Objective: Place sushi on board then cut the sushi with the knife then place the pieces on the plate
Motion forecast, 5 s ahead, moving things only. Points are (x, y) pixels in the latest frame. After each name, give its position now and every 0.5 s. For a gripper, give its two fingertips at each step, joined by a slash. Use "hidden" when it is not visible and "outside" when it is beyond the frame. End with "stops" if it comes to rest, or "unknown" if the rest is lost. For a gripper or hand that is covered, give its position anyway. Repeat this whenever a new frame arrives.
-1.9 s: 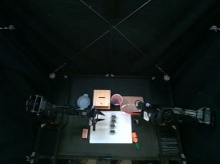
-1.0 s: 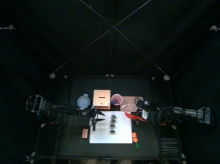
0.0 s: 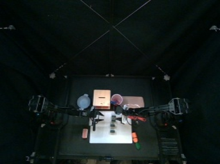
green sushi roll piece: (113, 117) (113, 117) (113, 117) (113, 117) (114, 117) (114, 117) (119, 113) (124, 107) stops
right gripper: (115, 113)/(114, 119) (114, 114)/(114, 119) (114, 114)/(114, 119) (113, 115)/(113, 119) (113, 115)/(113, 119) (113, 115)/(113, 118) (119, 111)/(118, 114) (124, 105)/(123, 108) (126, 103)/(124, 106) (123, 106)/(121, 111) (117, 113)/(116, 118)

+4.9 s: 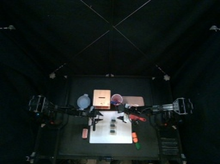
green sushi roll piece: (113, 121) (113, 121) (114, 121) (115, 120) (125, 111) (133, 104) (133, 105) hidden hidden (133, 105) (133, 105)
right gripper: (118, 113)/(117, 118) (115, 116)/(115, 121) (113, 118)/(113, 123) (115, 118)/(115, 121) (125, 109)/(124, 112) (133, 102)/(131, 104) (134, 103)/(131, 106) (123, 110)/(121, 115) (117, 117)/(117, 123) (113, 123)/(114, 128) (113, 124)/(113, 128)

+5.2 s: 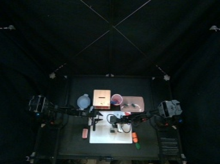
green sushi roll piece: (114, 126) (125, 110) (131, 100) (129, 101) stops
green sushi roll piece: (112, 132) (112, 132) (112, 132) (112, 132) (112, 132) (112, 132) (112, 132) (116, 128) (124, 118) (132, 107) (137, 101)
right gripper: (113, 124)/(114, 127) (125, 108)/(124, 111) (131, 99)/(129, 101) (129, 99)/(127, 103) (124, 106)/(122, 111) (117, 120)/(117, 125) (113, 127)/(114, 132) (116, 125)/(116, 129) (124, 115)/(123, 119) (133, 105)/(131, 108) (138, 99)/(136, 103)

